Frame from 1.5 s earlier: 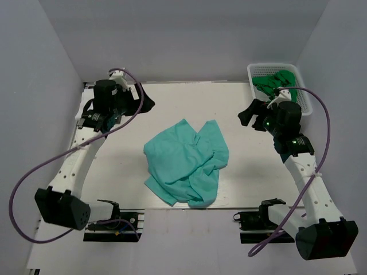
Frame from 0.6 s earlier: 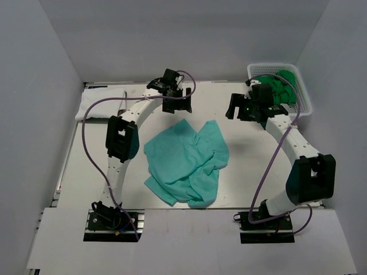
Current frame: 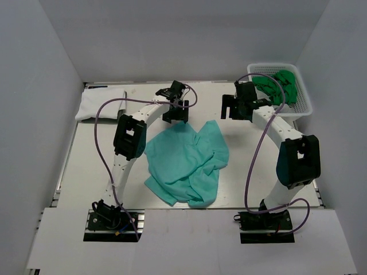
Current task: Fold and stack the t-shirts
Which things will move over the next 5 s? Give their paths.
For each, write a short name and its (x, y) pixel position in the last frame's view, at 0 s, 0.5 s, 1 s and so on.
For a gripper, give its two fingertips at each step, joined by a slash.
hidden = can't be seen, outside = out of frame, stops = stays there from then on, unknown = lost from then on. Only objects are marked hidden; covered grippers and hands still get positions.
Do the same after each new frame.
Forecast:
teal t-shirt: (187, 163) (186, 164) (185, 164) (184, 164) (182, 159) (181, 120) (182, 116) (176, 142) (186, 159) (191, 157) (189, 149)
robot's left gripper: (172, 122)/(186, 123) (180, 121)/(180, 121) (170, 127)/(170, 127) (165, 127)/(165, 127) (157, 116)/(157, 116) (131, 81)/(131, 81) (90, 71)/(90, 71) (38, 79)/(38, 79) (133, 61)/(133, 61) (140, 98)/(151, 96) (132, 104)/(150, 99)
robot's right gripper: (223, 116)/(240, 117) (220, 121)/(237, 121) (209, 119)/(223, 119) (214, 122)/(215, 122) (218, 117)/(218, 117) (243, 79)/(243, 79) (280, 70)/(280, 70) (323, 79)/(323, 79) (255, 83)/(255, 83) (229, 102)/(237, 103) (223, 114)/(240, 115)

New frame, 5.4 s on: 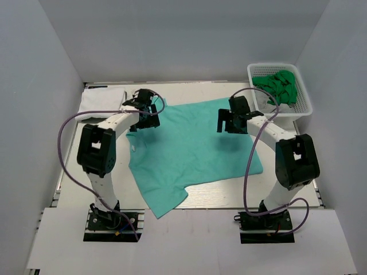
teal t-shirt: (189, 149) (187, 139) (185, 135) (185, 134) (185, 134) (184, 134) (184, 135) (184, 135) (187, 136) (188, 132) (188, 124)
robot's left gripper: (137, 130)/(154, 126) (139, 114)/(155, 109) (140, 105)/(156, 101) (129, 165)/(147, 156) (136, 199)/(154, 190) (145, 195)/(147, 194) (147, 192)/(147, 192) (147, 191)/(147, 191) (147, 191)/(147, 191) (158, 152)/(158, 152) (151, 125)/(151, 125)
robot's right gripper: (219, 130)/(236, 131) (217, 134)/(233, 135) (214, 122)/(230, 124) (226, 142)/(242, 148) (232, 145)/(249, 152) (236, 148)/(253, 156) (240, 163)/(257, 170) (242, 167)/(250, 171) (245, 173)/(245, 173) (241, 157)/(241, 157) (242, 140)/(242, 140)

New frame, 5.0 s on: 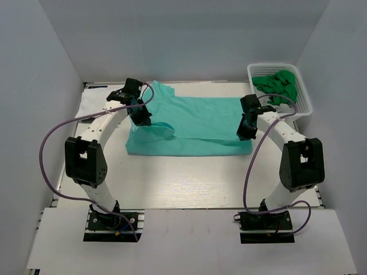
teal t-shirt: (188, 124) (188, 122) (188, 121) (186, 127) (184, 148) stops
robot's left gripper: (151, 124)/(151, 124) (151, 115)/(154, 113) (146, 121)/(161, 113) (145, 147)/(160, 138) (133, 167)/(149, 157) (135, 105)/(152, 98) (137, 99)/(152, 95) (140, 103)/(148, 101) (145, 102)/(145, 102) (145, 105)/(145, 105) (146, 106)/(146, 106)
robot's right gripper: (242, 139)/(242, 139) (240, 130)/(246, 132) (227, 129)/(242, 135) (222, 142)/(238, 147) (220, 166)/(237, 170) (220, 120)/(237, 125) (221, 117)/(238, 121) (223, 117)/(240, 122) (225, 116)/(241, 120) (222, 109)/(237, 114) (225, 111)/(238, 115)

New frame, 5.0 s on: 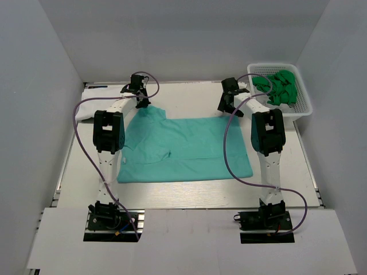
teal t-shirt: (183, 148) (183, 148) (183, 148) (183, 148) (184, 148) (185, 151) (186, 156) (187, 159) (187, 160) stops
robot's left gripper: (146, 106)/(146, 106) (145, 105)/(145, 105) (143, 105)/(143, 105) (143, 105)/(143, 105) (144, 105)/(144, 105) (142, 118)/(142, 118) (136, 138)/(136, 138) (135, 157)/(135, 157) (128, 179)/(143, 167) (141, 155)/(154, 145) (140, 159)/(154, 149)
robot's right gripper: (225, 111)/(239, 115) (231, 114)/(231, 114) (229, 113)/(240, 117) (229, 115)/(239, 119) (233, 116)/(233, 116) (236, 122)/(236, 122) (237, 127)/(237, 127) (240, 134)/(240, 134) (240, 140)/(257, 146) (222, 134)/(239, 137) (218, 140)/(234, 142)

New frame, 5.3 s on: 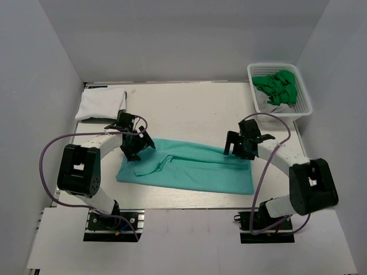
teal t-shirt: (186, 166) (185, 164) (186, 149) (191, 134) (194, 134) stops
robot's left gripper: (140, 158)/(154, 148) (140, 156)/(154, 145) (155, 113)/(168, 105) (181, 93)/(191, 87) (191, 92)/(201, 86) (173, 63)/(188, 57) (142, 142)/(158, 134) (134, 155)/(151, 146) (149, 159)/(166, 153) (165, 181)/(180, 179) (173, 187)/(179, 187)
robot's right gripper: (225, 153)/(241, 157) (228, 163)/(244, 168) (217, 148)/(233, 151) (202, 161)/(216, 157) (203, 162)/(218, 157) (199, 163)/(214, 157) (191, 175)/(203, 169) (186, 180)/(197, 173) (191, 158)/(207, 154) (208, 179)/(225, 179) (210, 180)/(222, 180)

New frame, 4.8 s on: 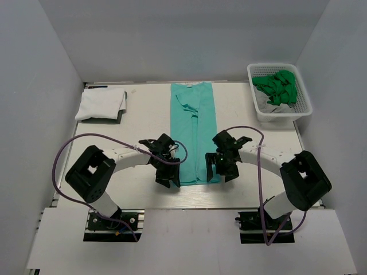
teal t-shirt: (195, 135) (195, 135) (195, 142) (196, 138) (196, 127) (196, 125) (196, 123) (196, 123) (196, 122) (201, 119) (201, 119)
robot's left gripper: (170, 187)/(180, 186) (176, 185)/(176, 185) (173, 190)/(173, 190) (180, 172)/(180, 172) (178, 141)/(178, 141) (181, 129)/(181, 129) (173, 120)/(187, 118) (164, 124)/(181, 121) (178, 140)/(193, 135) (175, 149)/(190, 145) (186, 128)/(201, 124)
robot's right gripper: (208, 180)/(224, 181) (214, 181)/(215, 181) (212, 189)/(212, 189) (211, 169)/(211, 169) (212, 142)/(212, 142) (211, 132)/(211, 132) (204, 123)/(218, 126) (201, 127)/(215, 131) (195, 125)/(208, 130) (204, 117)/(215, 123) (207, 118)/(219, 123)

